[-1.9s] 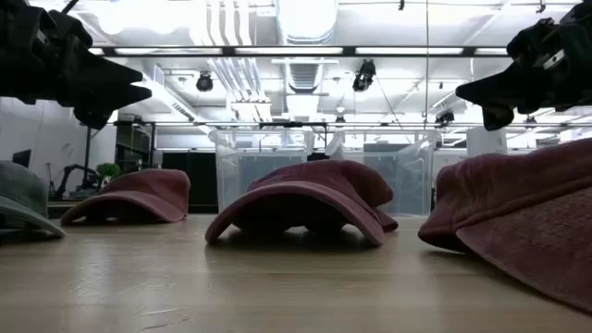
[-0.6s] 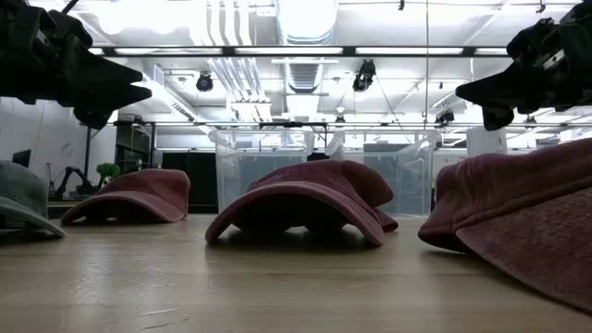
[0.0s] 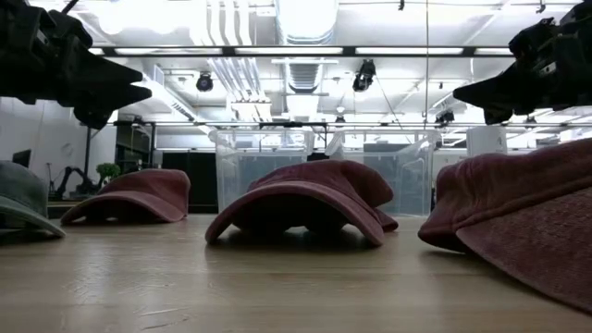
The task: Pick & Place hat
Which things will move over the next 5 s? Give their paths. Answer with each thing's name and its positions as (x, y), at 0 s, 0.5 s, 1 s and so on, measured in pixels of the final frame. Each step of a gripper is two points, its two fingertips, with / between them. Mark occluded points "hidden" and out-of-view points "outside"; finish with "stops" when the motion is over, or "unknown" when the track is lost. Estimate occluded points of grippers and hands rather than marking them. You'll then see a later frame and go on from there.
robot's right gripper: (455, 93)/(455, 93) (456, 57)/(456, 57) outside (495, 56)/(495, 56) (560, 101)/(560, 102) (585, 126)/outside (558, 143)/(580, 144) (555, 159)/(579, 154) (504, 149)/(536, 157) (520, 175)/(552, 177) (536, 215)/(564, 206)

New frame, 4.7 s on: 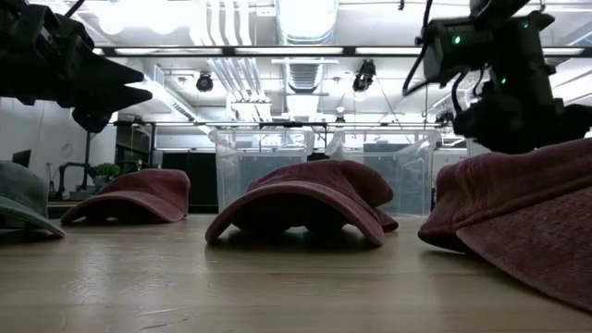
dark green cap: hidden hidden hidden hidden (491, 53) (396, 4) (361, 26) (359, 67) (365, 108) (372, 133) (377, 151)
clear plastic bin: (380, 173) (380, 173) (380, 173) (380, 173) (380, 173) (380, 173) (380, 173) (380, 173) (383, 173) (389, 173) (393, 173)
robot's right gripper: (526, 193)/(559, 189) (535, 216)/(556, 209) (528, 192)/(531, 192) (553, 102)/(553, 102) outside outside outside (358, 54)/(358, 54) (361, 101)/(361, 101) (371, 123)/(371, 123) (376, 145)/(376, 145)

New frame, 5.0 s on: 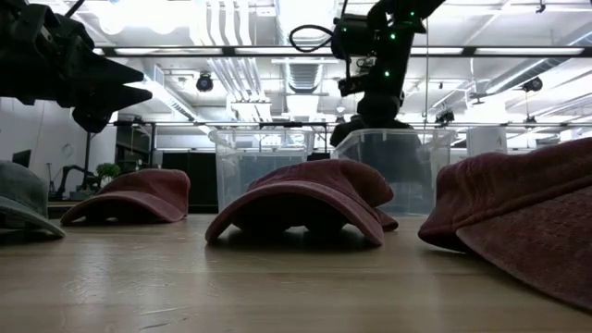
dark green cap: (377, 151) (379, 159) (378, 157) (377, 156) (376, 171) stops
clear plastic bin: (393, 173) (391, 172) (389, 172) (386, 172) (382, 173) stops
robot's left gripper: (146, 104)/(140, 90) (146, 104)/(140, 89) (146, 104)/(140, 89) (146, 104)/(140, 89) (146, 104)/(140, 89) (146, 104)/(140, 89) (147, 99)/(141, 81) (149, 50)/(142, 27) outside outside (46, 33)/(51, 0)
robot's right gripper: (376, 145)/(376, 145) (373, 152)/(373, 152) (368, 132)/(369, 132) (368, 134)/(368, 134) (361, 174)/(361, 174) (359, 147)/(359, 147) (378, 66)/(378, 66) (430, 3)/(430, 3) outside (459, 3)/(459, 3) (457, 12)/(457, 12)

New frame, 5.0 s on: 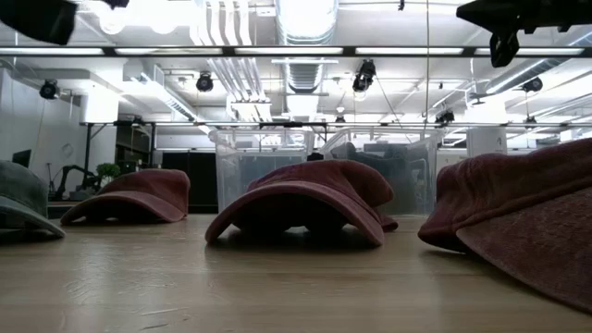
grey-green cap: (7, 202) (7, 202) (7, 202) (7, 202) (7, 202) (7, 202) (4, 206) (2, 206) (3, 150) (78, 56) (198, 38)
robot's left gripper: (46, 33)/(51, 0) (12, 80)/(13, 53) outside/(12, 73) outside/(3, 84) outside/(7, 100) outside outside outside outside (93, 7)/(93, 7) (215, 17)/(215, 17)
robot's right gripper: (457, 12)/(457, 12) (457, 12)/(457, 12) (457, 13)/(457, 13) (456, 17)/(456, 17) (456, 19)/(456, 19) (456, 19)/(456, 19) (456, 19)/(456, 19) (456, 20)/(456, 20) (456, 20)/(456, 20) (453, 22)/(453, 22) outside

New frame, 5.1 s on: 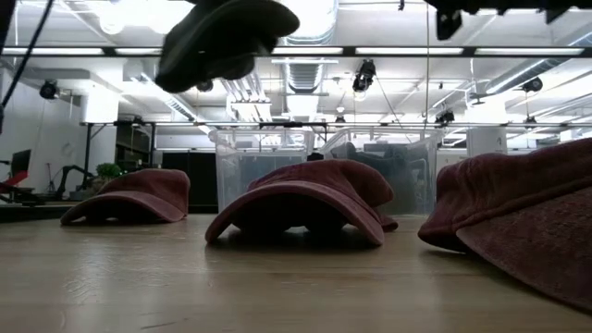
grey-green cap: (223, 39) (264, 34) (269, 37) (270, 31) (273, 32) (277, 31) (278, 32) (275, 38) (274, 37) (273, 48) (279, 67)
robot's left gripper: (227, 15)/(227, 15) (270, 9)/(270, 9) (271, 15)/(271, 15) (270, 9)/(270, 9) (275, 5)/(275, 5) (281, 2)/(281, 2) (284, 6)/(284, 6) (288, 7)/(289, 6) (287, 12)/(288, 11) (283, 15)/(285, 12) (274, 18)/(285, 7)
robot's right gripper: outside outside/(364, 1) outside outside (301, 2)/(291, 1) (304, 9)/(293, 9) (303, 12)/(297, 12) (300, 23)/(300, 23) (301, 29)/(301, 29) (301, 29)/(301, 29) (302, 37)/(302, 37)

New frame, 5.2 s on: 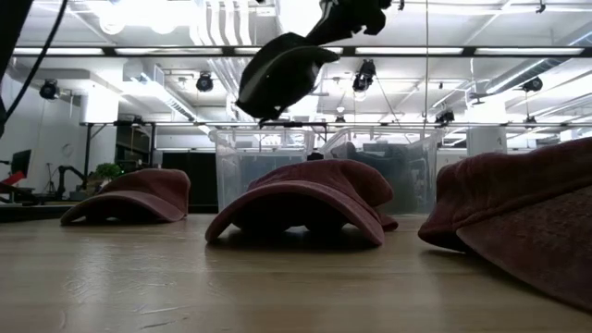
grey-green cap: (284, 75) (318, 61) (352, 85) (365, 124) (366, 147) (375, 147) (383, 149) (376, 152) (372, 155) (372, 161) (373, 165)
robot's left gripper: outside outside (174, 52)/(188, 52) (152, 77)/(168, 76) (159, 74)/(175, 70) (160, 74)/(176, 70) (162, 73)/(178, 69) (167, 72)/(183, 67) (169, 71)/(185, 66) (173, 77)/(189, 72) (174, 77)/(189, 72)
robot's right gripper: (306, 44)/(306, 44) (340, 25)/(340, 25) (366, 59)/(366, 59) (375, 89)/(375, 89) (386, 126)/(386, 126) (394, 120)/(394, 120) (399, 115)/(399, 115) (395, 125)/(395, 125) (394, 132)/(394, 132) (394, 146)/(394, 146) (393, 143)/(393, 143)

